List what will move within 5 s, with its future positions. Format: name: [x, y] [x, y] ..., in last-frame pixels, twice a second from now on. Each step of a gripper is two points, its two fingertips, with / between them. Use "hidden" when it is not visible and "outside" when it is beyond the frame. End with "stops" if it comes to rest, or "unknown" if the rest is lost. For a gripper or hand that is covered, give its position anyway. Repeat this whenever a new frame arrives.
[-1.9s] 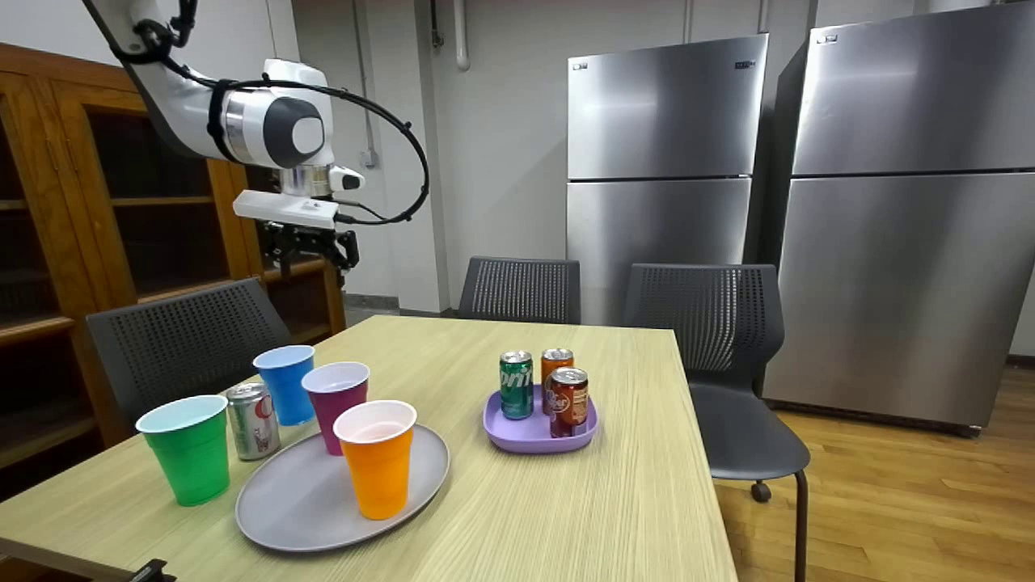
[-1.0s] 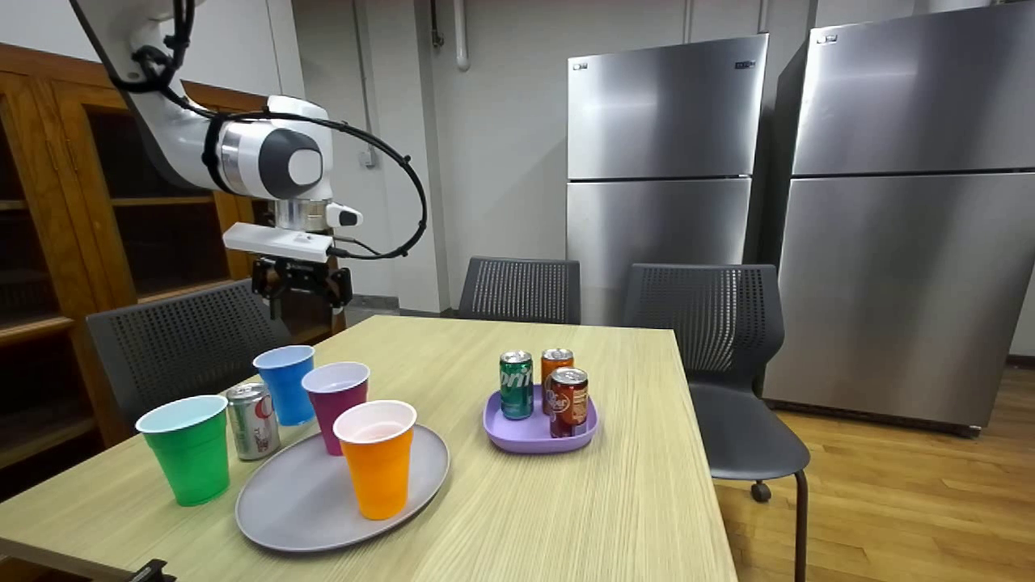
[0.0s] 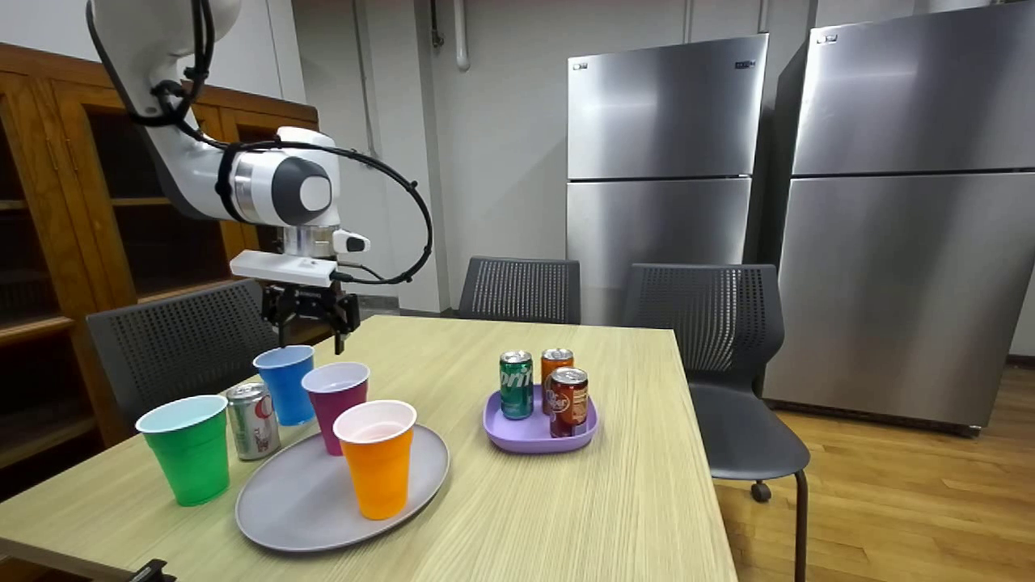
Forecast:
blue plastic cup: [288, 385] [288, 385] [288, 385] [288, 385] [293, 382] [291, 374] [305, 346] [334, 321] [361, 323] [386, 326] [408, 330]
gripper: [339, 351]/[288, 347] [335, 355]/[285, 351] [337, 360]/[287, 356] [328, 367]/[299, 364] [317, 363]/[315, 363] [314, 353]/[312, 353] [323, 324]/[321, 324] [350, 302]/[348, 302] [378, 303]/[376, 303] [406, 309]/[404, 309] [423, 314]/[421, 314]

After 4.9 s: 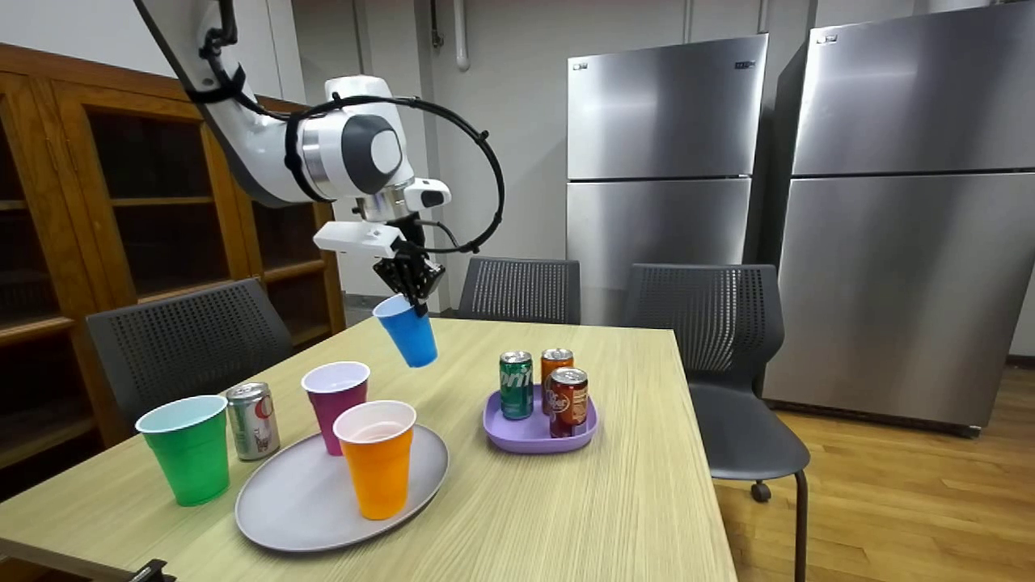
blue plastic cup: [407, 330] [413, 332] [415, 337] [409, 345] [409, 355] [410, 369] [400, 382] [395, 392] [395, 398] [395, 403] [399, 413]
gripper: [422, 314]/[420, 313] [426, 320]/[424, 320] [439, 324]/[437, 324] [430, 336]/[428, 335] [435, 342]/[433, 342] [436, 357]/[433, 356] [425, 369]/[423, 368] [421, 382]/[419, 381] [421, 386]/[418, 386] stops

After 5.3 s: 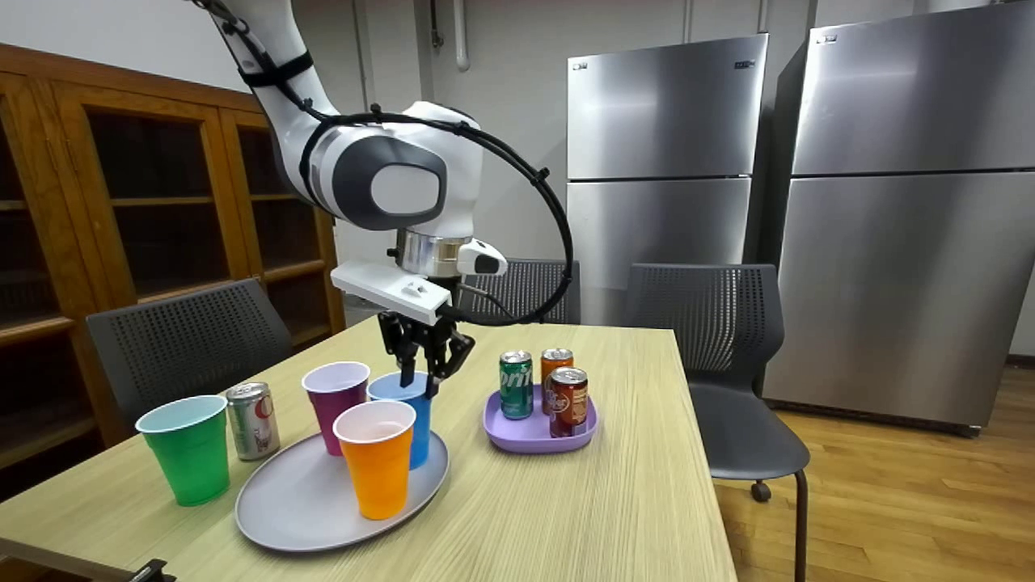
gripper: [431, 395]/[408, 386] [436, 396]/[404, 383] [452, 377]/[404, 362] [453, 340]/[397, 327] [423, 298]/[366, 291] [370, 272]/[314, 267] [325, 260]/[267, 255] [301, 259]/[241, 253] [300, 262]/[239, 256] [278, 283]/[214, 278] [245, 309]/[174, 304]

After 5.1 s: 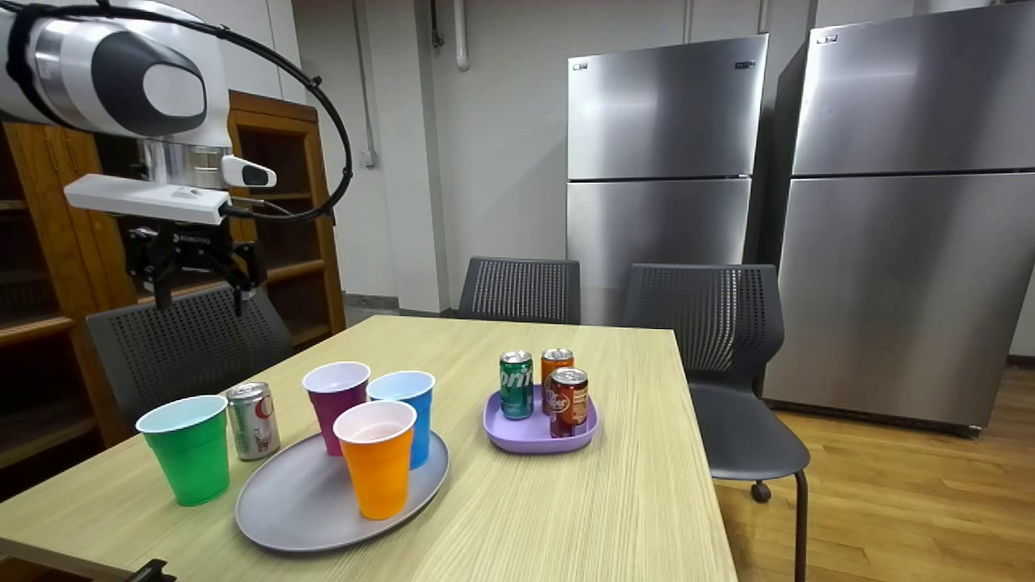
green plastic cup: [189, 449] [189, 449] [189, 449] [189, 449] [189, 449] [189, 449] [189, 449] [182, 452] [181, 439] [188, 420] [212, 413]
gripper: [241, 313]/[169, 308] [231, 346]/[155, 343] [233, 368]/[162, 364] [234, 396]/[166, 390] [233, 414]/[168, 406] [236, 429]/[174, 420] [221, 441]/[192, 437] [206, 440]/[204, 440] [207, 425]/[204, 425] [206, 411]/[204, 411] [236, 397]/[234, 397]

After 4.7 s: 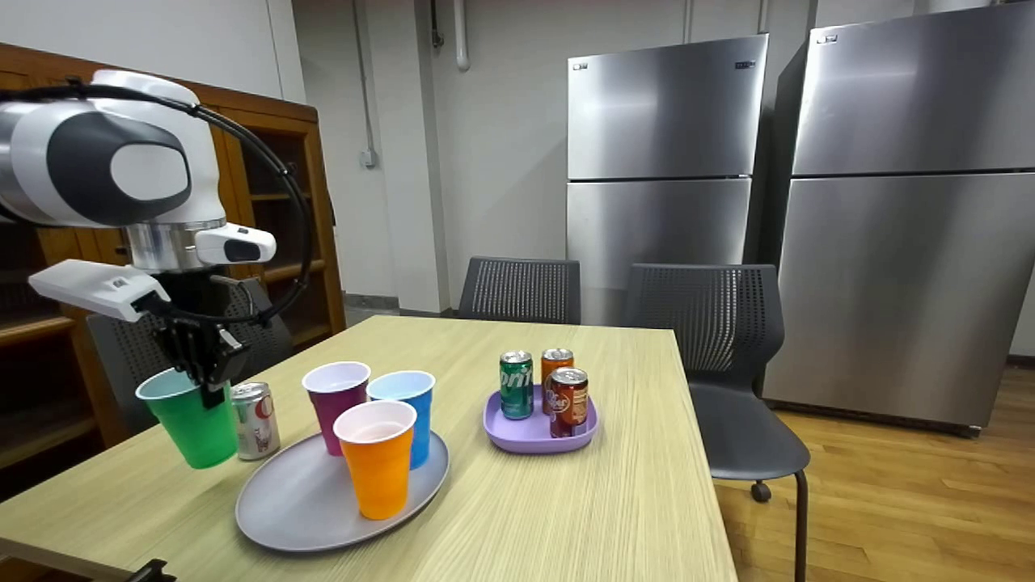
green plastic cup: [192, 415] [230, 411] [255, 416] [262, 432] [270, 448] [273, 456] stops
gripper: [215, 403]/[213, 402] [254, 396]/[252, 396] [275, 403]/[273, 402] [279, 421]/[278, 420] [287, 438]/[286, 437] [293, 447]/[291, 446] [305, 450]/[283, 437] [325, 434]/[280, 414] [336, 390]/[289, 377] [311, 351]/[261, 342] [267, 333]/[213, 327]

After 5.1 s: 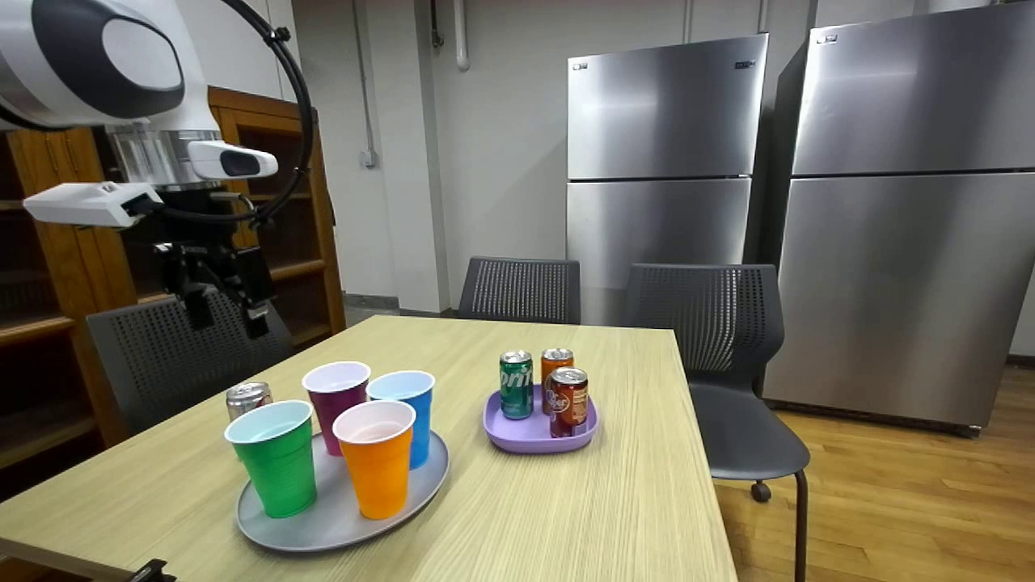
gripper: [261, 334]/[207, 327] [224, 326]/[167, 319] [222, 334]/[164, 328] [225, 353]/[165, 347] [233, 373]/[172, 370] [248, 386]/[189, 385] [259, 398]/[201, 396] [266, 402]/[209, 401] [268, 407]/[219, 406] [264, 409]/[227, 408] [266, 393]/[229, 393]

